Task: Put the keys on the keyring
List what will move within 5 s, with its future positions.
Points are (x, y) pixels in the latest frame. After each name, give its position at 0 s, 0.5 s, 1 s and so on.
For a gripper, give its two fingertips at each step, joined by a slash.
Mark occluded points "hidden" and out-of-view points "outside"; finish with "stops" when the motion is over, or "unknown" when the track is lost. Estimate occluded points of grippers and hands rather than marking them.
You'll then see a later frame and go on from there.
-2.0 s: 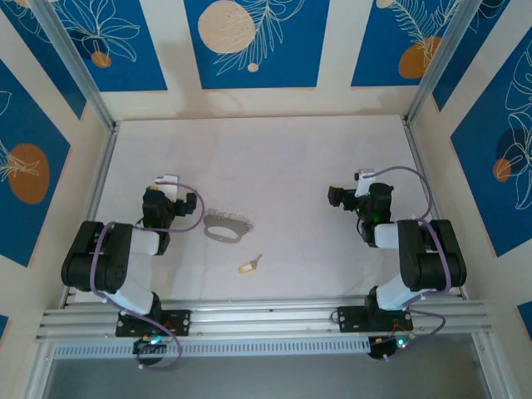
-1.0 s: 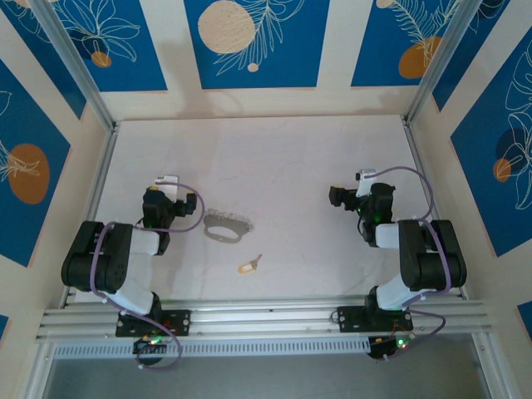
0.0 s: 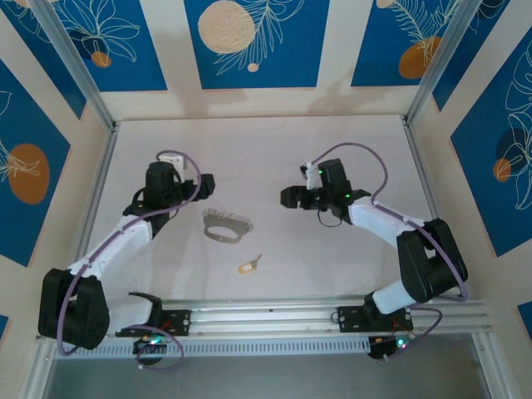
robot's left gripper: (182, 180)/(209, 178) (208, 195)/(234, 195) (209, 197)/(235, 196) (220, 205)/(243, 207) (242, 222)/(258, 226) (245, 223)/(260, 227) (248, 224)/(261, 228) (246, 211)/(262, 218) (231, 196)/(250, 202) (219, 191)/(238, 193) (219, 193)/(238, 196)
robot's right gripper: (282, 197)/(296, 196) (258, 228)/(265, 227) (245, 229)/(250, 228) (260, 212)/(267, 213) (269, 217)/(286, 220) (275, 218)/(294, 222) (276, 219)/(295, 222) (271, 220)/(288, 222) (252, 215)/(261, 212) (243, 222)/(248, 219) (248, 217)/(257, 215)

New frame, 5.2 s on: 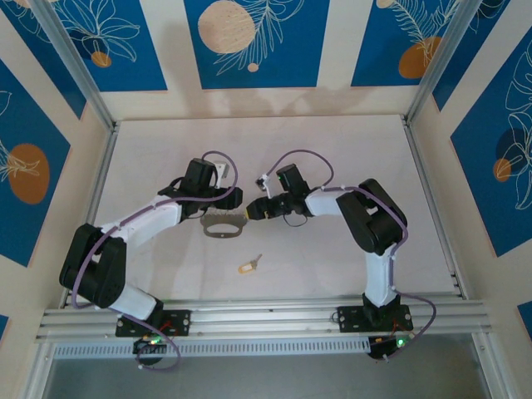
robot's left gripper: (219, 193)/(238, 195) (219, 193)/(238, 195) (219, 193)/(238, 195) (230, 204)/(247, 209) (245, 223)/(258, 230) (245, 223)/(258, 230) (244, 224)/(257, 232) (245, 222)/(257, 229) (244, 224)/(256, 231) (241, 219)/(254, 226) (241, 225)/(253, 231)
robot's right gripper: (245, 214)/(253, 212) (243, 220)/(248, 218) (246, 228)/(249, 226) (261, 222)/(270, 220) (281, 220)/(295, 221) stops

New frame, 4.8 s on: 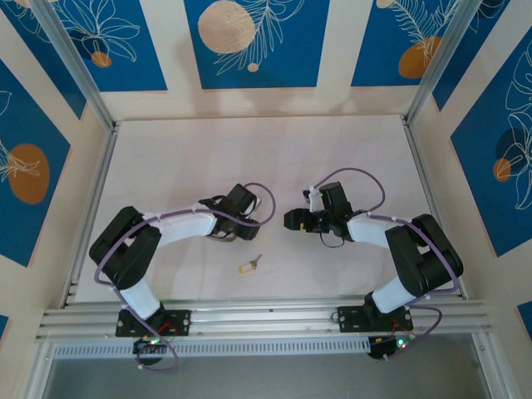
metal key holder with rings: (222, 226) (223, 226) (224, 227) (231, 221) (266, 193) (272, 180) (269, 171) (267, 168) (266, 169) (275, 167) (292, 162)
robot's left gripper: (240, 223)/(253, 229) (245, 226)/(252, 229) (249, 226)/(249, 226) (252, 214)/(252, 214) (263, 177)/(263, 177) (271, 145)/(272, 145) (277, 142)/(277, 142) (277, 140)/(277, 140) (279, 140)/(279, 140) (281, 141)/(281, 141) (280, 131)/(282, 146)
robot's right gripper: (284, 220)/(298, 221) (284, 220)/(298, 222) (284, 221)/(298, 222) (284, 215)/(297, 217) (288, 180)/(299, 181) (295, 159)/(302, 158) (293, 150)/(296, 146) (287, 146)/(289, 140) (283, 146)/(284, 142) (282, 143)/(283, 143) (290, 140)/(290, 140)

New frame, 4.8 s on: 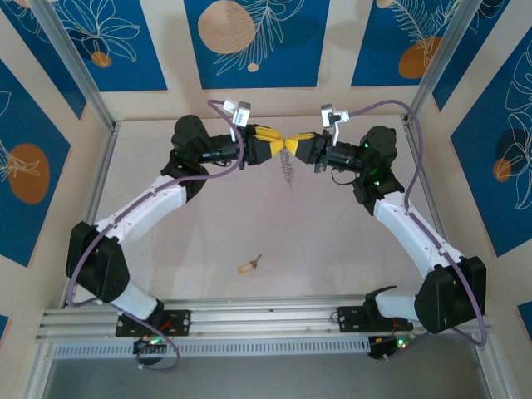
metal key holder with rings: (287, 164) (299, 160) (302, 161) (296, 156) (286, 151) (287, 154) (289, 161) (288, 167) (291, 167) (291, 169) (287, 170)
robot's left gripper: (282, 138)/(283, 144) (272, 124)/(277, 142) (272, 128)/(277, 143) (276, 129)/(280, 140) (278, 124)/(281, 134) (281, 121)/(283, 128) (278, 128)/(281, 136) (279, 133)/(280, 142) (288, 138)/(288, 146) (291, 140)/(291, 145) (292, 142)/(292, 143)
robot's right gripper: (286, 141)/(286, 141) (296, 139)/(296, 138) (302, 140)/(302, 139) (296, 132)/(296, 131) (296, 127)/(296, 127) (295, 128)/(295, 128) (297, 134)/(297, 133) (296, 143)/(296, 142) stops

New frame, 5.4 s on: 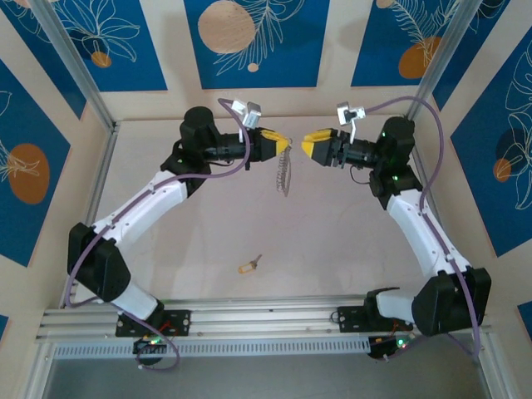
metal key holder with rings: (284, 170) (268, 179) (256, 185) (249, 187) (245, 187) (247, 186) (247, 186) (250, 187) (264, 186) (267, 187) (269, 186)
key with yellow tag: (249, 265) (249, 265) (249, 265) (249, 265) (249, 265) (249, 265) (261, 249) (291, 207) (284, 173) (277, 168) (275, 167)
robot's left gripper: (287, 142)/(287, 143) (264, 155)/(264, 155) (249, 166)/(249, 166) (241, 168)/(241, 168) (240, 167)/(240, 167) (239, 166)/(240, 167) (239, 166)/(239, 166) (244, 167)/(244, 167) (262, 163)/(262, 164) (269, 167)/(269, 167) (269, 165)/(269, 165)
robot's right gripper: (301, 144)/(304, 138) (271, 207)/(279, 206) (257, 259)/(265, 253) (253, 268)/(259, 262) (255, 268)/(259, 263) (255, 266)/(256, 265) (262, 255)/(262, 255) (292, 205)/(292, 204) (291, 164)/(292, 164) (280, 161)/(280, 160) (276, 163)/(276, 163)

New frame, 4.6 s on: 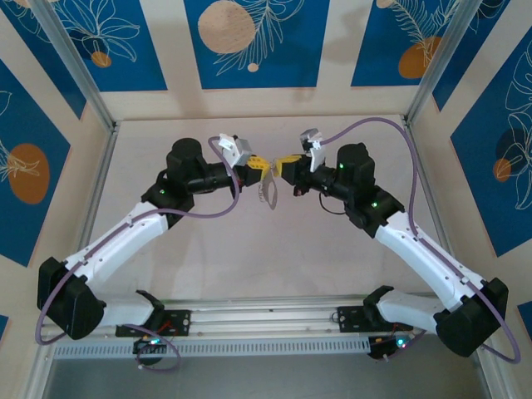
metal key holder with rings: (268, 187) (269, 186) (271, 185) (270, 186) (271, 187) (272, 188) (273, 187) (273, 185) (273, 183) (277, 178) (281, 173)
key with yellow tag: (275, 168) (275, 167) (278, 170) (272, 169) (273, 170) (275, 171) (276, 171) (278, 170) (278, 168) (282, 163) (288, 158)
robot's left gripper: (269, 166)/(269, 166) (269, 164)/(269, 164) (268, 164)/(268, 164) (269, 165)/(269, 165) (270, 167)/(270, 168) (271, 168)/(271, 168) (272, 164)/(272, 164) (271, 166)/(271, 166) (272, 159)/(272, 159) (279, 156)/(279, 156) (282, 147)/(283, 147)
robot's right gripper: (278, 162)/(278, 162) (277, 163)/(278, 163) (281, 164)/(281, 163) (273, 167)/(273, 167) (271, 165)/(272, 165) (278, 166)/(279, 166) (281, 165)/(281, 165) (280, 171)/(282, 169) (302, 172)/(311, 168) (303, 165)/(312, 161) (303, 158)/(312, 154)

